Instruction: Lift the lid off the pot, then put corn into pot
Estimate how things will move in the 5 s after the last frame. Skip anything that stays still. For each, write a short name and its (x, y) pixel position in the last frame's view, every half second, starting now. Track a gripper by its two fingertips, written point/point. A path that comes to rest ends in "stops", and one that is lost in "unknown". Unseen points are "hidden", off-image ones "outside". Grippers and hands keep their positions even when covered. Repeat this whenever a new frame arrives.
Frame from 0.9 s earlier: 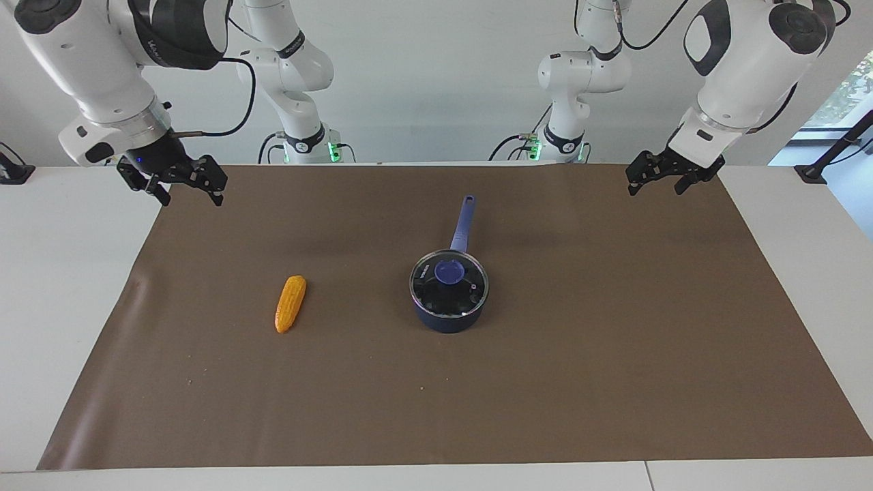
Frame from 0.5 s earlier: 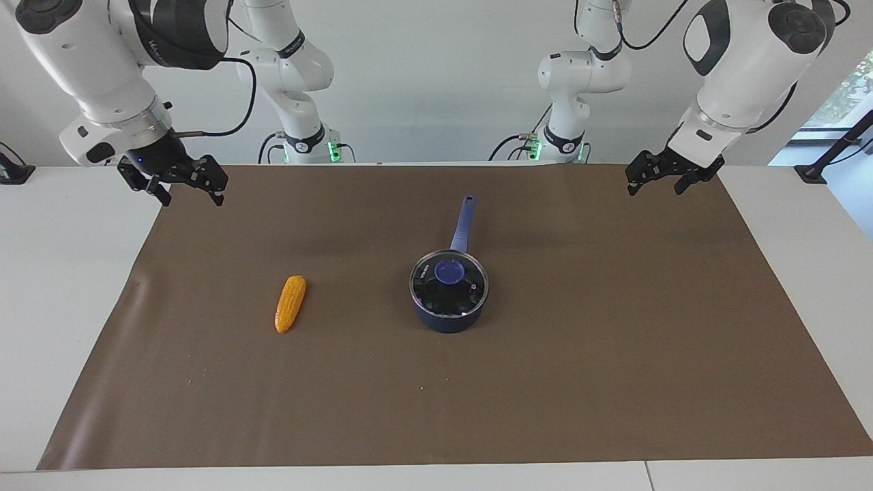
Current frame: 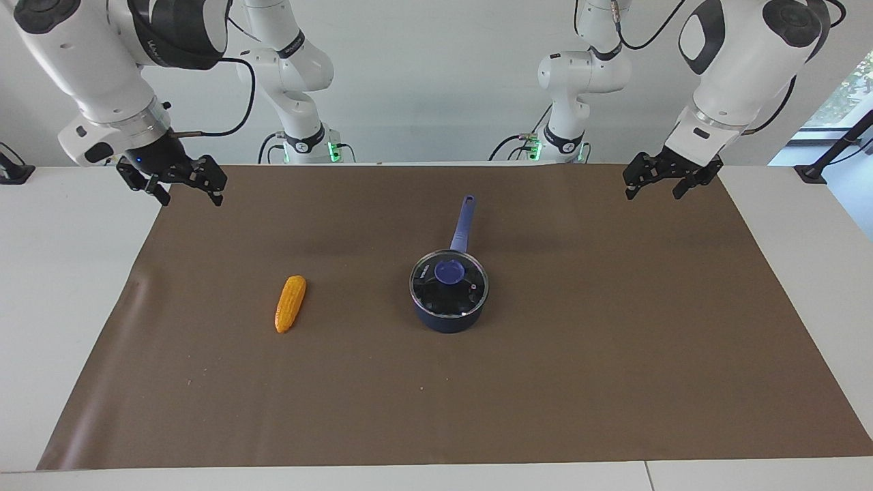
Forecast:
yellow corn cob: (291, 303) (291, 303) (291, 303) (291, 303) (291, 304) (287, 300) (288, 300) (294, 301) (336, 290) (430, 271) (449, 289)
glass lid with blue knob: (449, 282) (449, 282) (449, 282) (449, 282) (449, 282) (449, 282) (449, 282) (481, 270) (552, 261) (660, 269) (654, 285)
robot's left gripper: (627, 198)/(670, 198) (498, 233)/(541, 234) (436, 265)/(478, 264) (434, 277)/(476, 276) (427, 273)/(468, 274) (426, 272)/(465, 273) (434, 275)/(462, 276) (436, 271)/(465, 271) (539, 243)/(570, 241) (662, 264)/(689, 263) (646, 282)/(670, 280)
robot's right gripper: (167, 202)/(216, 203) (200, 229)/(246, 227) (263, 287)/(302, 287) (271, 295)/(307, 295) (284, 296)/(300, 295) (276, 290)/(293, 290) (281, 289)/(298, 288) (278, 289)/(295, 288) (321, 280)/(339, 279) (430, 259)/(448, 259) (439, 284)/(456, 284)

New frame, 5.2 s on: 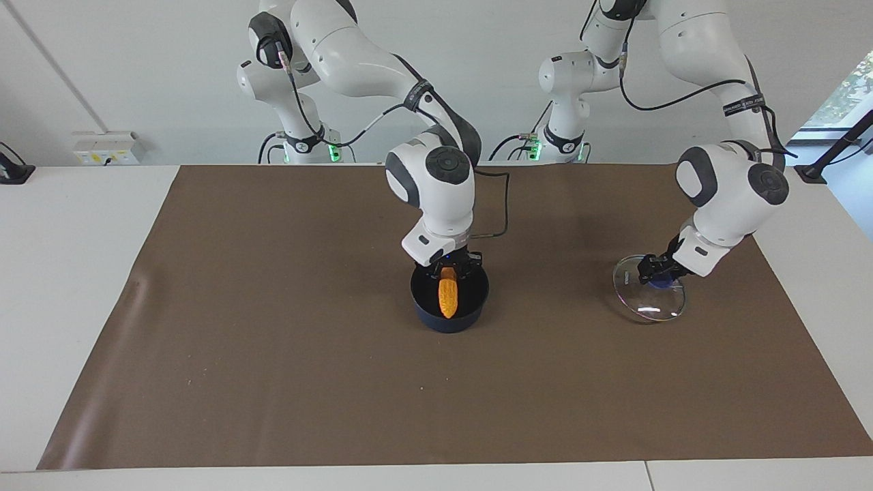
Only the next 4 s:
robot's left gripper: (643, 282)/(668, 281) (641, 285)/(665, 284) (637, 285)/(672, 284) (666, 234)/(709, 233) (658, 202)/(700, 201) (647, 199)/(692, 199) stops
robot's right gripper: (439, 284)/(456, 284) (432, 284)/(458, 284) (377, 268)/(422, 270) (209, 219)/(263, 219) (191, 199)/(242, 200) (184, 193)/(233, 194) (183, 193)/(232, 193) (180, 194)/(229, 195) (175, 196)/(225, 197)

